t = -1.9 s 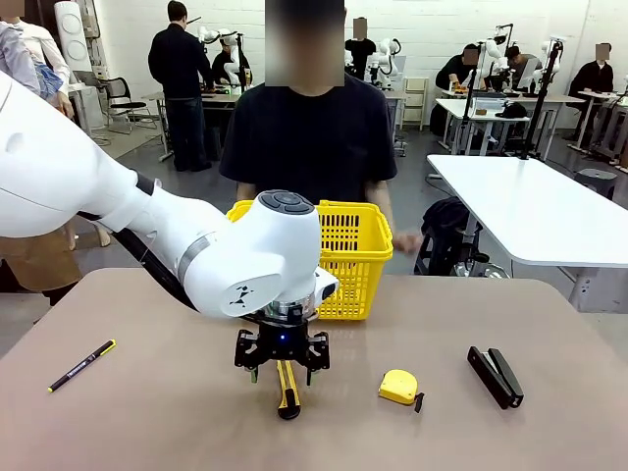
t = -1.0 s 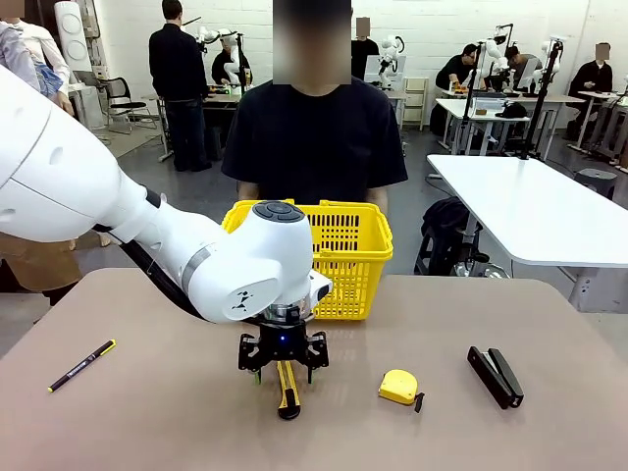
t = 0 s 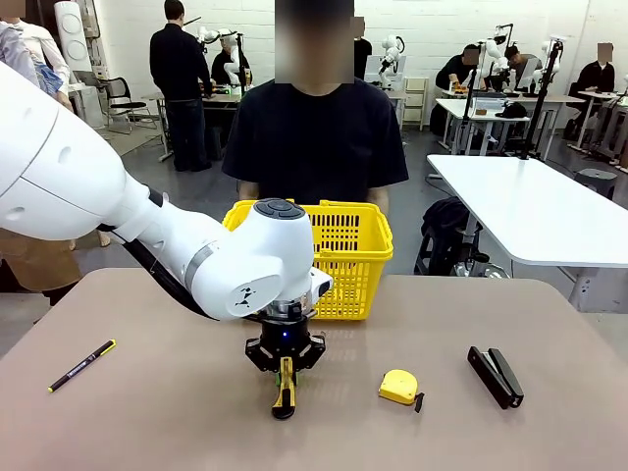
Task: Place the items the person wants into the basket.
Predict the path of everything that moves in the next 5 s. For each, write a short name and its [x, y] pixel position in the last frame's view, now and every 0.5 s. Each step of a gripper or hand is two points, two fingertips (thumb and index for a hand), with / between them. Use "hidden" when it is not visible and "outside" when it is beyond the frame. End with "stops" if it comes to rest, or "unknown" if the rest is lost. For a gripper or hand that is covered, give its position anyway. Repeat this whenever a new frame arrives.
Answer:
yellow and black utility knife: [286, 385] [286, 341] [286, 297] [283, 276] [279, 266] [272, 245] [268, 217] [279, 211] [282, 213] [290, 215] [287, 231]
robot's left gripper: [295, 380]/[281, 380] [296, 379]/[283, 380] [304, 311]/[289, 312] [297, 280]/[281, 281] [296, 280]/[280, 280] [284, 245]/[270, 244] [281, 219]/[271, 216] [291, 215]/[284, 211] [291, 217]/[283, 212] [304, 217]/[300, 212] [290, 236]/[290, 231]

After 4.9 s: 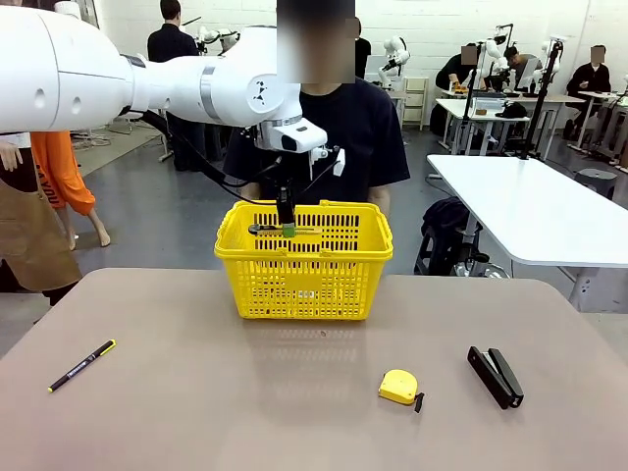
yellow and black utility knife: [286, 230] [290, 238] [289, 248] [289, 293] stops
robot's left gripper: [294, 235]/[294, 229] [295, 243]/[296, 236] [292, 254]/[293, 247] [293, 257]/[294, 247] [293, 259]/[294, 238] [293, 258]/[294, 234] [286, 201]/[274, 176] [231, 183]/[208, 152] [192, 195]/[161, 167] [198, 201]/[165, 176] [198, 199]/[164, 173]

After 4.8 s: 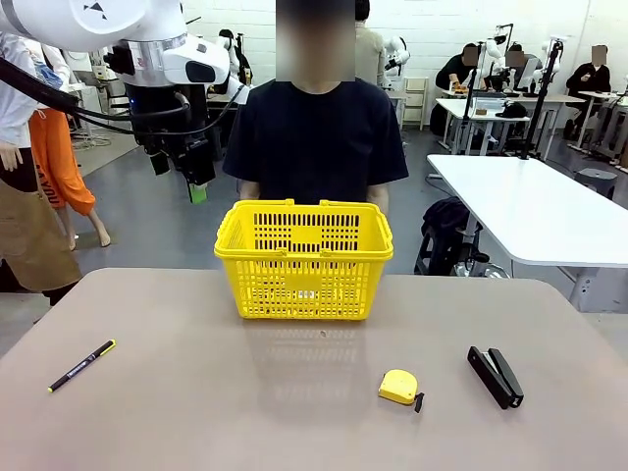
hand on the left: outside outside outside outside [178, 154]/[163, 150] [151, 184]/[135, 191] [107, 233]/[88, 260] [93, 238]/[77, 272] [90, 244]/[76, 278] [87, 248]/[74, 283] [89, 248]/[77, 285]
robot's left gripper: [198, 199]/[164, 173] [191, 179]/[160, 159] outside outside outside outside outside outside outside outside [14, 276]/outside

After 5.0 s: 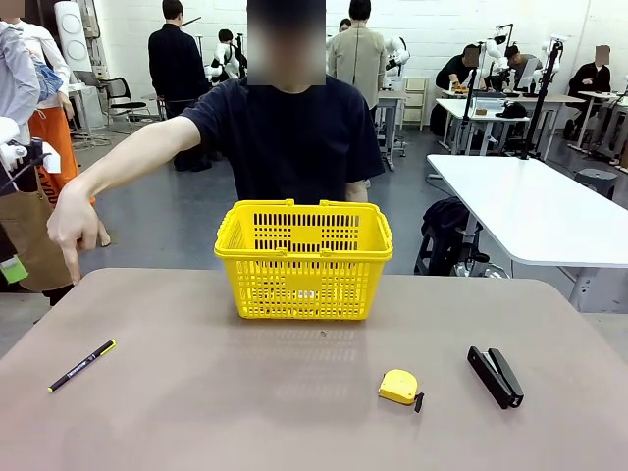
hand on the left: [89, 248]/[77, 285] [104, 242]/[92, 275] [117, 233]/[105, 267] [122, 230]/[110, 264] [123, 230]/[111, 260] [158, 231]/[145, 248] [193, 232]/[180, 236] outside outside outside outside
robot's left gripper: [14, 276]/outside [23, 278]/[7, 255] [23, 289]/[8, 264] [58, 316]/[33, 284] [68, 341]/[41, 314] [79, 364]/[53, 339] [84, 379]/[59, 356] [90, 378]/[66, 355] [96, 372]/[71, 349] [96, 373]/[70, 351] [81, 368]/[79, 366]

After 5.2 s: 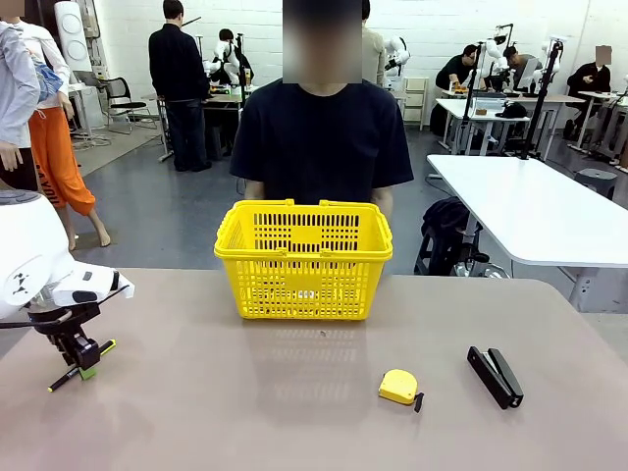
black and yellow pen: [82, 365] [83, 366] [82, 354] [70, 272] [69, 240] [94, 231] [167, 213] [246, 209] [289, 216] [289, 224] [289, 234]
robot's left gripper: [87, 374]/[73, 361] [82, 369]/[79, 366] [81, 369]/[78, 366] [67, 275]/[64, 272] [68, 243]/[66, 240] [68, 243]/[66, 240] [150, 217]/[149, 214] [249, 211]/[249, 208] [284, 217]/[285, 214] [283, 227]/[284, 224] [283, 234]/[284, 231]

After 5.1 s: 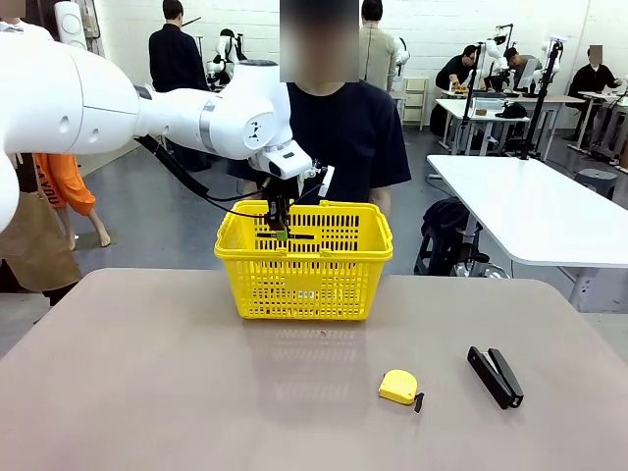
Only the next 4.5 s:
black and yellow pen: [289, 236] [289, 246] [289, 297] stops
robot's left gripper: [284, 237]/[285, 234] [283, 250]/[285, 245] [282, 252]/[286, 242] [280, 254]/[287, 235] [279, 253]/[287, 231] [247, 215]/[253, 192] [156, 211]/[163, 185] [141, 247]/[149, 215] stops

